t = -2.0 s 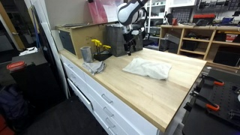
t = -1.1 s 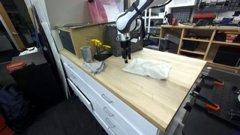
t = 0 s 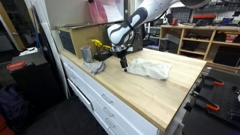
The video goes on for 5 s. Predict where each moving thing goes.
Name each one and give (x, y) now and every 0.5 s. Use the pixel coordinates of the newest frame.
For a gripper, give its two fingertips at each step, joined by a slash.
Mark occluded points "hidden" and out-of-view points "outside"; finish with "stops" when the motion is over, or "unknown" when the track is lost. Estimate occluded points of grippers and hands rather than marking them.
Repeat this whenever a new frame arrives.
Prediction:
white cloth: (149, 69) (149, 69) (149, 69) (149, 69) (150, 69) (152, 70) (154, 71) (156, 72) (158, 74) stops
gripper: (126, 67)/(126, 72) (125, 67)/(126, 72) (125, 68)/(125, 70) (124, 67)/(124, 68) (127, 60)/(127, 60) (134, 61)/(134, 62) (147, 66)/(147, 66) (160, 64)/(160, 65) (165, 72)/(164, 73) (160, 66)/(154, 70) (146, 59)/(141, 65)

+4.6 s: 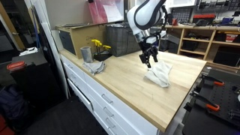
gripper: (156, 63)/(150, 68) (146, 60)/(141, 65) (149, 64)/(144, 69) (152, 64)/(148, 70) (153, 65)/(150, 71) (152, 68)/(150, 71) (147, 65)/(147, 65) (149, 56)/(149, 56) (154, 57)/(154, 57) (161, 58)/(161, 58) (170, 53)/(170, 53)

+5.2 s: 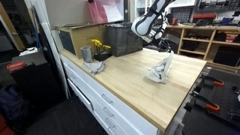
gripper: (171, 52)/(171, 52) (175, 54)/(175, 54) (175, 51)/(173, 56) (156, 53)/(151, 60) (151, 61)/(145, 67) (151, 65)/(146, 70) (151, 67)/(147, 71) (148, 68)/(147, 69) (148, 69)/(147, 70) (151, 68)/(147, 71) (151, 69)/(150, 70)

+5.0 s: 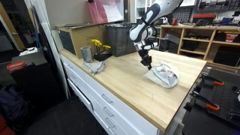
gripper: (151, 69)/(150, 70) (151, 69)/(151, 69) (151, 59)/(151, 59) (163, 58)/(162, 58) (177, 56)/(177, 56) (186, 42)/(185, 43) (175, 35)/(173, 43) (154, 48)/(150, 57) (142, 67)/(139, 74) (141, 72)/(138, 77) (155, 73)/(155, 79)

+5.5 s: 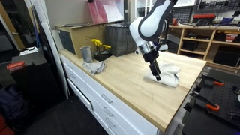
white cloth: (164, 74) (164, 74) (164, 74) (164, 74) (164, 74) (164, 75) (164, 75) (162, 76) (158, 74) (157, 70) (160, 68)
gripper: (159, 74)/(159, 80) (149, 70)/(147, 76) (149, 66)/(145, 72) (151, 68)/(146, 75) (160, 70)/(154, 76) (164, 75)/(158, 82) (164, 78)/(159, 83) (159, 79)/(158, 80) (150, 72)/(150, 72) (153, 63)/(152, 63) (163, 63)/(162, 63)

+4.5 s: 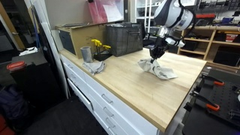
white cloth: (157, 69) (161, 68) (168, 68) (169, 72) (169, 72) (169, 72) (169, 72) (169, 72) (168, 72) (164, 72) (155, 70)
gripper: (153, 63)/(153, 63) (163, 63)/(163, 63) (178, 66)/(176, 65) (180, 64)/(172, 64) (174, 63)/(164, 64) (173, 65)/(163, 67) (170, 63)/(161, 66) (169, 67)/(164, 68) (166, 69)/(165, 69) (160, 70)/(160, 70) (147, 66)/(147, 66)

